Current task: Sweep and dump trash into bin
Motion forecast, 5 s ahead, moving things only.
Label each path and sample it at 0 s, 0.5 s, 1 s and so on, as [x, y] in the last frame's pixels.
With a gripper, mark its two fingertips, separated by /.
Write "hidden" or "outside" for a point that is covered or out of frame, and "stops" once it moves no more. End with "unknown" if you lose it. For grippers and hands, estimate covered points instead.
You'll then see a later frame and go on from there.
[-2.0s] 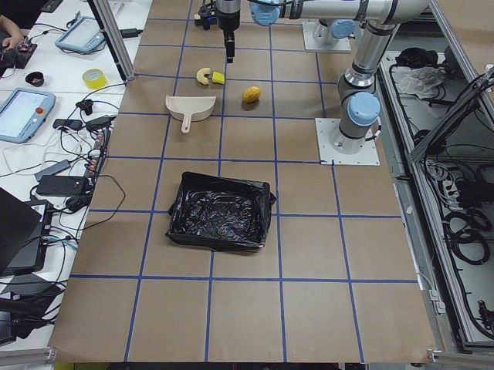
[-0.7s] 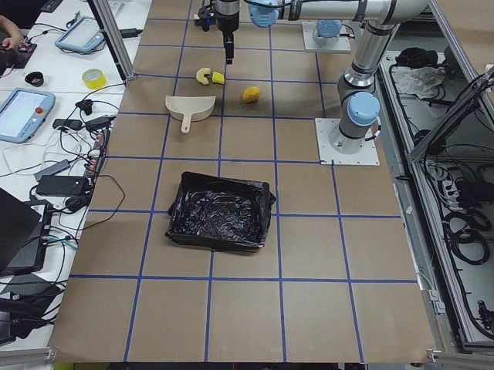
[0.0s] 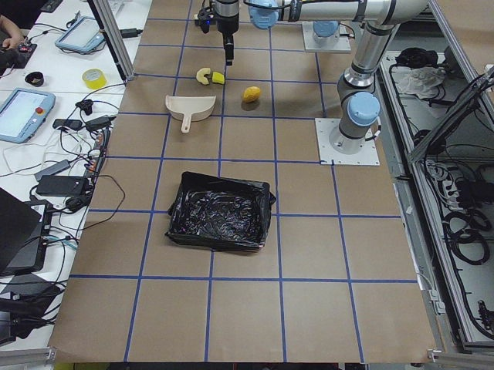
beige dustpan: [190, 110] [190, 110] [190, 110] [190, 110] [190, 110] [190, 110] [189, 110] [192, 109] [197, 109] [200, 109] [201, 109]
beige hand brush: [215, 18] [214, 17] [214, 17] [214, 17] [211, 18] [209, 18] [206, 24] [206, 30] [207, 37] [219, 53] [220, 67]
robot's left gripper: [229, 65]/[228, 50] [216, 78]/[220, 63] [195, 94]/[208, 82] [181, 110]/[202, 104] [174, 120]/[194, 119] [178, 124]/[196, 123] [182, 126]/[192, 126] [184, 126]/[191, 126] [195, 125]/[202, 125] [198, 125]/[206, 124] [199, 125]/[206, 124]
robot's right gripper: [227, 2]/outside [235, 11]/[228, 4] [237, 12]/[232, 7] [235, 9]/[233, 7] [233, 8]/[231, 6] [232, 15]/[230, 12] [231, 21]/[230, 18] [229, 22]/[228, 19] [232, 34]/[231, 31] [239, 50]/[239, 46] [245, 68]/[246, 64]

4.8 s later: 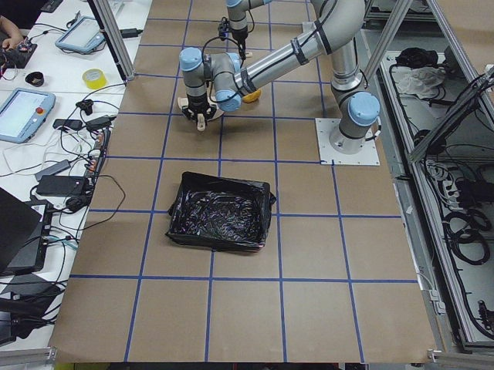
beige hand brush: [225, 61] [216, 73] [207, 85] [204, 82] [202, 74] [200, 68] hidden hidden hidden hidden hidden
robot's right gripper: [245, 61]/[245, 57] [243, 74]/[243, 70] [235, 85]/[235, 82] [230, 92]/[231, 89] [227, 74]/[228, 71] [228, 69]/[228, 65] [228, 71]/[228, 67] [226, 68]/[225, 64] [233, 63]/[233, 59] [243, 65]/[244, 61] [242, 74]/[243, 71]

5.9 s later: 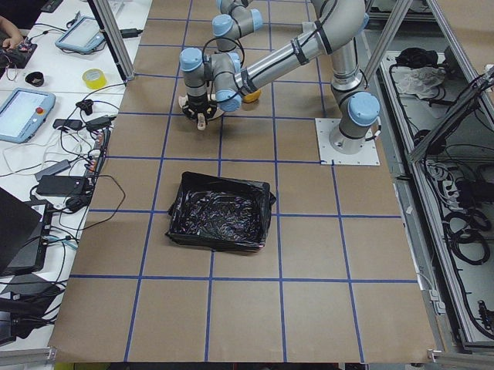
beige dustpan: [201, 109] [201, 109] [203, 111] [211, 112] [226, 113] [242, 114] [242, 114] [242, 114] [242, 114] [239, 115] [229, 118]
beige hand brush: [204, 98] [204, 97] [224, 76] [240, 65] [252, 70] [264, 74] [253, 86] [242, 99] [237, 81] [230, 63] [222, 45]
curved yellow croissant: hidden hidden hidden hidden hidden [228, 113] [228, 113] [228, 113] [228, 113] [226, 114] [218, 117]
yellow sponge piece: hidden hidden hidden hidden hidden [245, 115] [245, 115] [245, 115] [245, 115] [241, 116] [232, 119]
orange-yellow bread roll: [252, 95] [252, 95] [252, 95] [252, 95] [252, 95] [252, 95] [254, 102] [255, 109] [255, 109] [255, 109] hidden
robot's left gripper: [199, 124]/[206, 124] [199, 124]/[207, 124] [199, 125]/[207, 125] [208, 131]/[216, 131] [230, 130]/[238, 131] [235, 130]/[243, 130] [235, 130]/[243, 130] [235, 130]/[242, 130] [235, 130]/[242, 130] [235, 130]/[242, 130] [233, 136]/[241, 136]
robot's right gripper: [238, 96]/[237, 93] [239, 85]/[238, 81] [245, 70]/[244, 65] [275, 54]/[275, 50] [295, 61]/[296, 57] [291, 76]/[292, 72] [279, 90]/[279, 87] [270, 99]/[269, 95] [271, 89]/[270, 86] [255, 61]/[256, 57] [234, 33]/[235, 30]

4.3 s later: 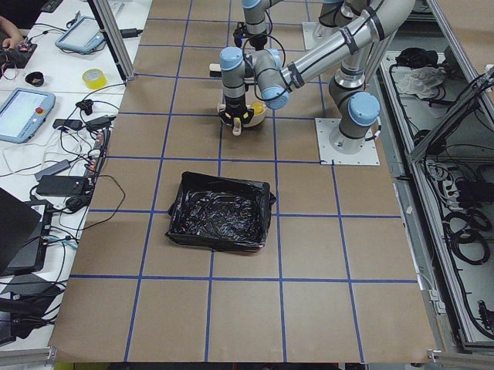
beige dustpan: [242, 114] [232, 117] [222, 121] [214, 128] [215, 152] [221, 175] [227, 197] [233, 220] [224, 217] [216, 214] [215, 208]
beige hand brush: [233, 69] [225, 51] [217, 33] [210, 19] stops
curved yellow croissant: [228, 113] [221, 116] [213, 119] [207, 126] [209, 151] [213, 174] [217, 196] [221, 219] hidden hidden hidden
yellow sponge piece: [245, 115] [235, 118] [225, 121] [218, 129] [223, 154] [227, 178] [230, 201] [234, 225] hidden hidden hidden
orange-yellow bread roll: [255, 109] hidden hidden hidden hidden hidden hidden hidden hidden [222, 196] [222, 196]
robot's left gripper: [235, 130]/[242, 130] [234, 134]/[242, 134] [231, 140]/[239, 139] [226, 149]/[235, 147] [237, 177]/[246, 172] [248, 202]/[256, 197] [249, 229]/[258, 224] [241, 242]/[252, 238] [227, 235]/[238, 232] [211, 215]/[223, 213] [205, 196]/[217, 196]
robot's right gripper: [264, 71]/[264, 67] [239, 42]/[240, 38] [231, 19]/[231, 16] [233, 19]/[233, 15] [234, 15]/[234, 12] [235, 17]/[235, 14] [233, 17]/[233, 10] [226, 2]/outside outside outside outside

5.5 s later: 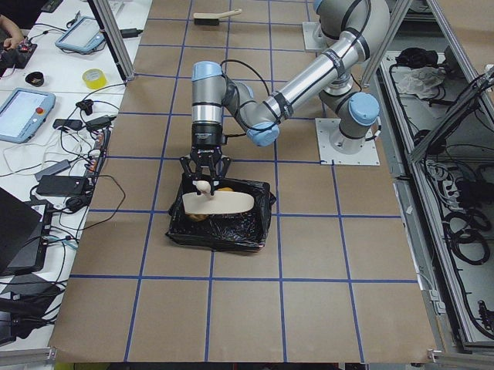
beige dustpan: [217, 201] [215, 202] [213, 202] [211, 196] [209, 187] [207, 179] [206, 165] [204, 148] [205, 139] [219, 173] [236, 220]
yellow sponge piece: hidden hidden hidden hidden hidden [205, 168] hidden hidden hidden hidden [229, 223]
robot's left gripper: [201, 196]/[212, 196] [195, 193]/[207, 194] [189, 192]/[201, 193] [180, 193]/[191, 196] [180, 197]/[191, 201] [185, 187]/[196, 191] [198, 175]/[209, 177] [207, 157]/[216, 156] [211, 158]/[220, 156] [212, 180]/[222, 179] [226, 239]/[238, 238]

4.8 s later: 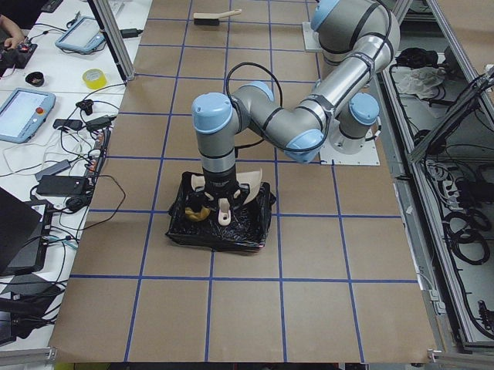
beige dustpan: [226, 190] [231, 230] [225, 218] [220, 203] [215, 200] [214, 203] [219, 205] [224, 206] [223, 201] [220, 194] [216, 187]
yellow sponge piece: hidden [223, 225] hidden hidden hidden [204, 192] hidden hidden hidden hidden hidden
robot's left gripper: [220, 213]/[231, 212] [221, 244]/[234, 243] [203, 199]/[216, 199] [209, 192]/[221, 191] [202, 189]/[215, 189] [198, 206]/[210, 208] [219, 223]/[231, 224] [211, 214]/[224, 215] [209, 198]/[221, 198] [208, 189]/[220, 189] [202, 177]/[215, 177]

